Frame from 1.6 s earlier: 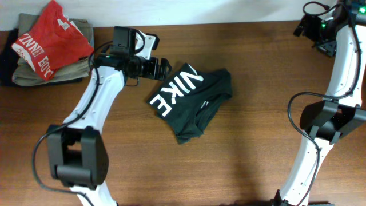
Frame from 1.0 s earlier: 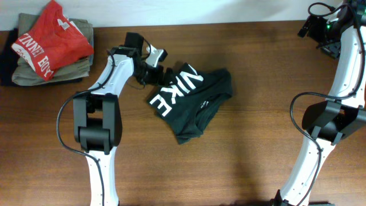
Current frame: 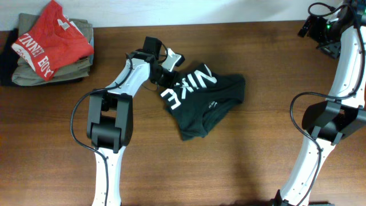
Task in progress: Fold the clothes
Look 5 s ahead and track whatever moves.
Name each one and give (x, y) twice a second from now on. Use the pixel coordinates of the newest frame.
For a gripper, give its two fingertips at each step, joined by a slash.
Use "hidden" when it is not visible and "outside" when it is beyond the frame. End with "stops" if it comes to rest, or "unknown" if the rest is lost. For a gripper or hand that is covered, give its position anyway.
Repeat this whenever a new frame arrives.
black Nike T-shirt: (203, 100) (155, 62) (116, 39) (92, 39) (68, 39) (58, 39) stops
robot's left gripper: (181, 83)/(181, 83) (124, 45)/(124, 45) (84, 19)/(84, 19) (45, 24)/(45, 24) (26, 35)/(26, 34) (1, 49)/(18, 40) (31, 15)/(31, 15) (46, 40)/(55, 35) (47, 29)/(73, 17) (55, 57)/(81, 42) (55, 57)/(81, 42)
robot's right gripper: (299, 35)/(321, 50) (299, 35)/(321, 50) (299, 35)/(321, 50) (299, 35)/(321, 50) (299, 35)/(321, 50) (299, 35)/(321, 50) (299, 35)/(321, 50) (299, 35)/(321, 50) (299, 35)/(321, 50) (280, 43)/(297, 61) (266, 51)/(304, 48)

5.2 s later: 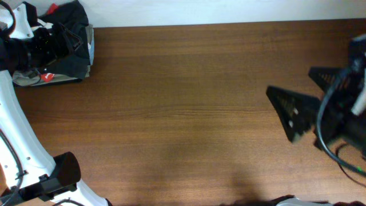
robot's left gripper: (55, 57)/(81, 42) (55, 57)/(81, 42) (54, 57)/(81, 42) (55, 57)/(81, 42) (54, 57)/(81, 42) (55, 57)/(81, 42) (55, 57)/(81, 42) (74, 67)/(107, 58) (96, 120)/(128, 121) (89, 130)/(121, 127) (89, 132)/(120, 130)
robot's right gripper: (265, 90)/(304, 72) (278, 115)/(320, 87) (257, 111)/(294, 96) (250, 121)/(281, 111) (248, 127)/(278, 117) (247, 129)/(276, 121) stops

